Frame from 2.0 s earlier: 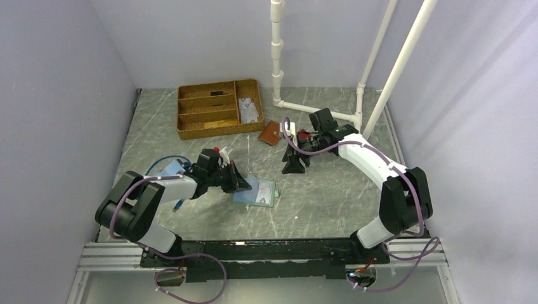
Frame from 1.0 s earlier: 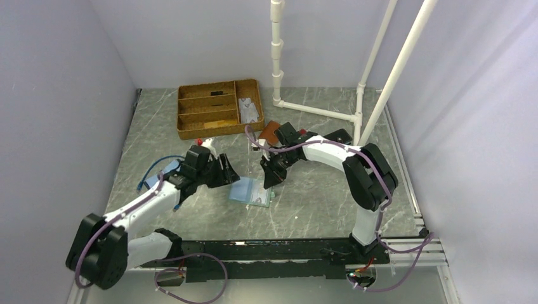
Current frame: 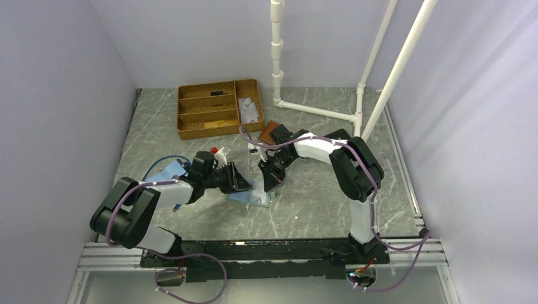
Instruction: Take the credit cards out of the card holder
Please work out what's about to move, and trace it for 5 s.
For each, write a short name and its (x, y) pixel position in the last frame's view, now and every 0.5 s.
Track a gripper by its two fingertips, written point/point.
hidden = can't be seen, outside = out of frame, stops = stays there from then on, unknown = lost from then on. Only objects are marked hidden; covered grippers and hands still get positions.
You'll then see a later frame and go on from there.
silver credit card: (259, 194) (259, 193) (257, 192) (256, 192) (252, 191) (250, 191) (247, 191) (241, 191) stops
left gripper: (252, 187)/(241, 191) (253, 190)/(244, 194) (253, 191)/(244, 194) (251, 192)/(248, 194) (247, 191)/(244, 193) (244, 191)/(241, 194) (241, 192)/(239, 194) (235, 190)/(233, 192) (232, 187)/(227, 190) (235, 188)/(229, 192) (240, 190)/(233, 195)
right gripper: (266, 191)/(273, 186) (267, 193)/(272, 189) (264, 192)/(268, 188) (259, 190)/(263, 187) stops

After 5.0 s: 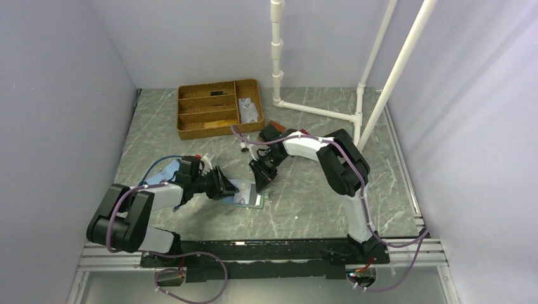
silver credit card: (242, 193) (244, 193) (237, 187) (230, 179) (232, 172) (231, 149) (236, 115) (243, 106) stops
left gripper: (240, 190)/(233, 195) (241, 192)/(237, 194) (234, 186)/(232, 188) (227, 180)/(225, 181) (229, 173)/(227, 175) (229, 151)/(227, 152) (234, 116)/(232, 118) (241, 107)/(239, 109) (242, 104)/(240, 106) stops
right gripper: (258, 191)/(261, 188) (258, 191)/(261, 188) (257, 192)/(261, 189) (257, 192)/(261, 189) (263, 178)/(278, 172) (269, 175)/(287, 168) (273, 171)/(292, 166) stops

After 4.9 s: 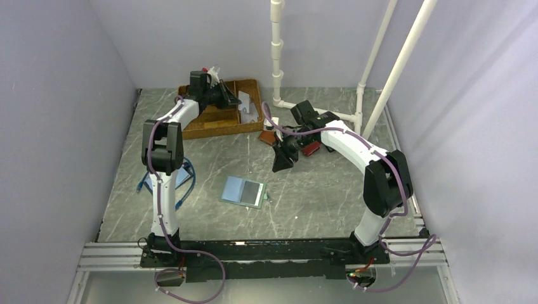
left gripper: (241, 102)/(240, 103) (240, 103)/(238, 105) (235, 102)/(228, 104) (220, 103)/(211, 109) (213, 115)/(200, 125) (231, 156)/(214, 164) (246, 181)/(229, 186) (254, 191)/(241, 194) (256, 196)/(247, 197) (253, 196)/(246, 197) (250, 196)/(244, 197)
right gripper: (273, 171)/(293, 166) (273, 171)/(293, 166) (273, 171)/(293, 166) (274, 172)/(293, 167) (276, 174)/(297, 170) (277, 181)/(300, 177) (278, 184)/(300, 179) (277, 183)/(298, 178) stops

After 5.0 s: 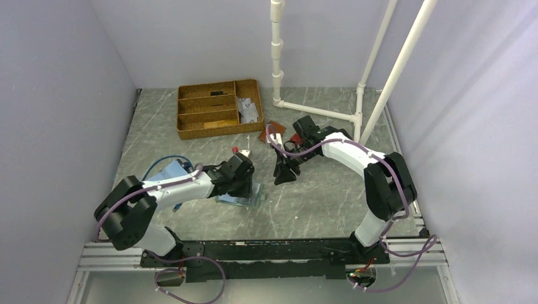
green card holder with blue sleeves: (239, 193) (229, 192) (232, 192) (240, 193) (246, 194) (247, 194) (248, 194) (248, 193) (246, 187) (243, 179) (245, 176)
black credit card: (245, 193) (235, 191) (237, 191) (242, 192) (245, 192) (244, 191) (242, 190) (243, 189) (242, 183) (242, 176) (242, 174)
left gripper: (250, 196)/(244, 197) (238, 191)/(233, 192) (240, 189)/(234, 192) (246, 188)/(239, 193) (250, 188)/(241, 193) (243, 186)/(236, 191) (236, 185)/(230, 190) (238, 185)/(234, 189) (236, 179)/(234, 183) (236, 175)/(234, 178) (237, 173)/(234, 175)
right gripper: (275, 185)/(295, 180) (269, 191)/(288, 184) (260, 187)/(278, 181) (256, 188)/(271, 181) (253, 188)/(264, 182) (250, 187)/(259, 182) (248, 186)/(255, 182) (249, 187)/(255, 184) (250, 183)/(255, 183) (248, 182)/(252, 185) (248, 179)/(251, 182)

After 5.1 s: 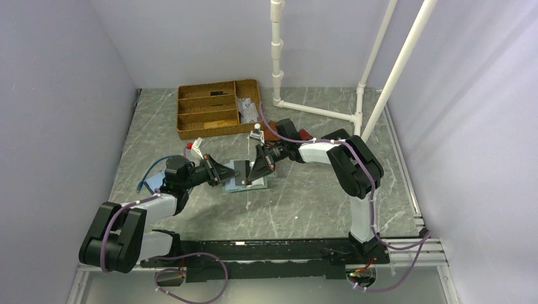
green card holder with blue sleeves: (245, 175) (239, 179) (237, 182) (238, 185) (236, 187) stops
black credit card: (242, 173) (247, 175) (250, 175) (250, 173) (250, 162) (242, 129) (245, 139) (251, 160) (249, 163) stops
left gripper: (237, 172)/(235, 175) (235, 174)/(233, 176) (234, 177)/(232, 179) (234, 180)/(232, 183) (234, 182)/(231, 185) (234, 183)/(231, 186) (232, 182)/(228, 185) (230, 175)/(220, 183) (235, 170)/(219, 181) stops
right gripper: (248, 178)/(250, 181) (252, 179)/(255, 181) (256, 179)/(259, 181) (259, 175)/(261, 177) (258, 166)/(261, 167) (249, 134)/(252, 136) (252, 144)/(255, 145) (258, 165)/(261, 166) (256, 167)/(259, 169) stops

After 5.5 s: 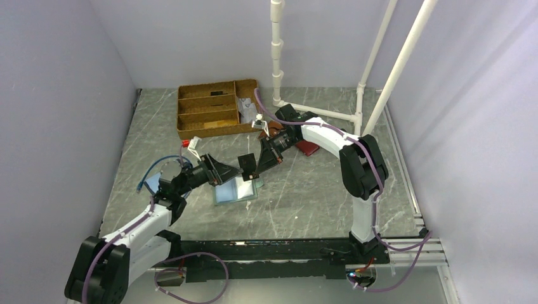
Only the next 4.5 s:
black credit card: (248, 167) (248, 167) (247, 167) (237, 159) (221, 134) (211, 111) (207, 102) (206, 95) stops
left gripper: (240, 170)/(224, 183) (246, 173)/(227, 184) (246, 173)/(234, 180) (235, 165)/(231, 168) (219, 140)/(217, 142) (211, 114)/(208, 116) (206, 103)/(203, 106) (204, 95)/(202, 97) (203, 93)/(201, 96) (203, 91)/(201, 96)
right gripper: (256, 171)/(258, 173) (256, 171)/(258, 173) (255, 173)/(259, 173) (257, 173)/(264, 172) (260, 171)/(268, 168) stops

